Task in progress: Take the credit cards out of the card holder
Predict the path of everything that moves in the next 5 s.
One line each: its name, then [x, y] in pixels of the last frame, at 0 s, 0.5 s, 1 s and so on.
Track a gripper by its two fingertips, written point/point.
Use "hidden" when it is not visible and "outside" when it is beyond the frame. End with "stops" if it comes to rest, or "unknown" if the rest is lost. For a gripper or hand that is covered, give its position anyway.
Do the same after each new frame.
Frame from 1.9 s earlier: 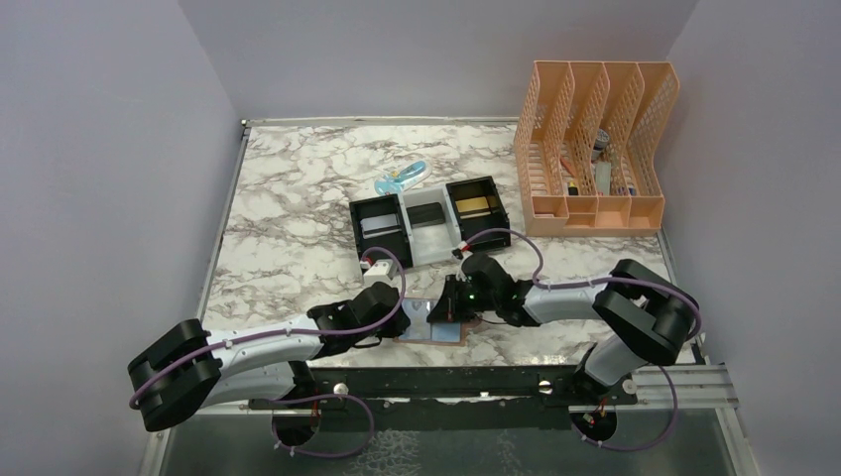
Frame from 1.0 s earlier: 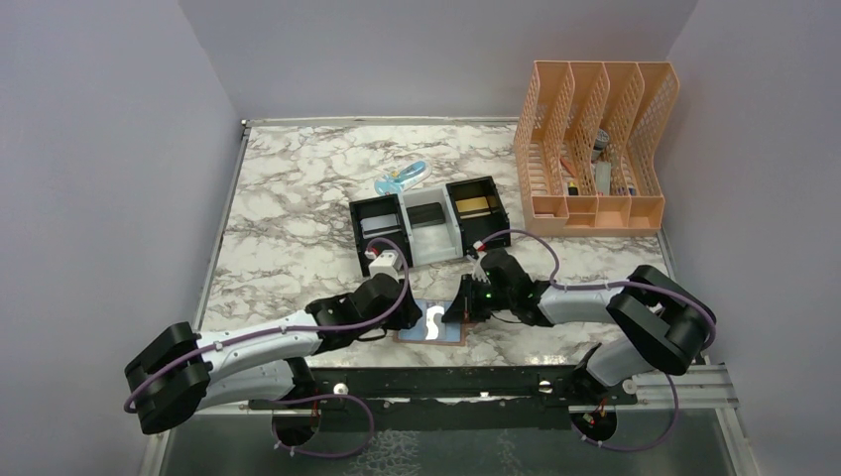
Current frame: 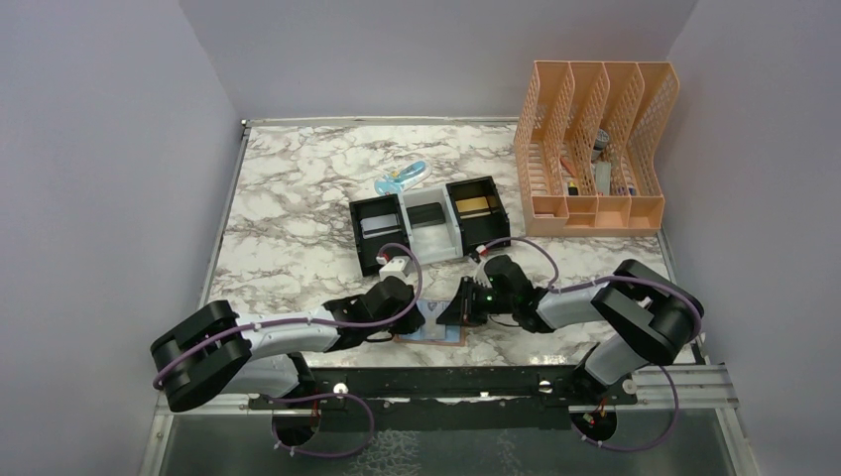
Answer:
grey credit card: [434, 320] [442, 316] [448, 295] [431, 266] [409, 243] [379, 230] hidden hidden hidden hidden [380, 230]
robot's left gripper: [420, 319]/[423, 320] [416, 320]/[420, 321] [394, 310]/[417, 313] [349, 272]/[385, 269] [303, 257]/[343, 248] [285, 258]/[325, 245] stops
robot's right gripper: [438, 321]/[440, 322] [445, 314]/[446, 314] [451, 297]/[452, 297] [435, 270]/[436, 269] [411, 246]/[412, 245] [390, 232]/[390, 230] [381, 223]/[382, 221] [378, 220]/[378, 218] [382, 230]/[383, 223] [384, 237]/[385, 223] [381, 231]/[386, 215]

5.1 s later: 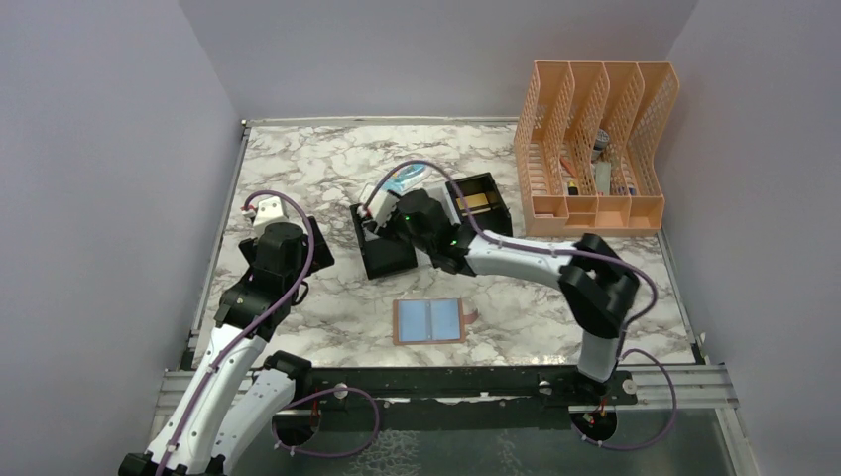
robot's left gripper: [280, 258]/[321, 244] [280, 258]/[320, 243] [281, 257]/[321, 243] [281, 258]/[322, 244] [284, 258]/[324, 245] [284, 258]/[325, 245] [294, 258]/[334, 248] [302, 258]/[342, 249] stops
robot's right gripper: [381, 223]/[390, 207] [410, 310]/[429, 300] [398, 321]/[424, 309] [401, 320]/[422, 311] [405, 317]/[418, 312] [406, 321]/[416, 316] [407, 311]/[431, 298] [430, 317]/[455, 305] [436, 317]/[454, 308] [438, 314]/[445, 310] [423, 309]/[444, 298]

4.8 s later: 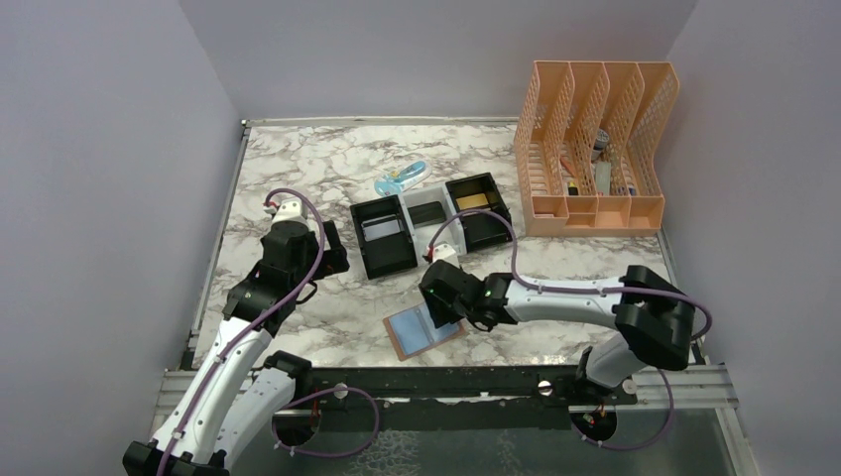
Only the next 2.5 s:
robot's right gripper: [432, 314]/[451, 304] [409, 333]/[430, 318] [397, 339]/[418, 323] [400, 336]/[418, 323] [435, 259]/[464, 250] [504, 213]/[541, 214]

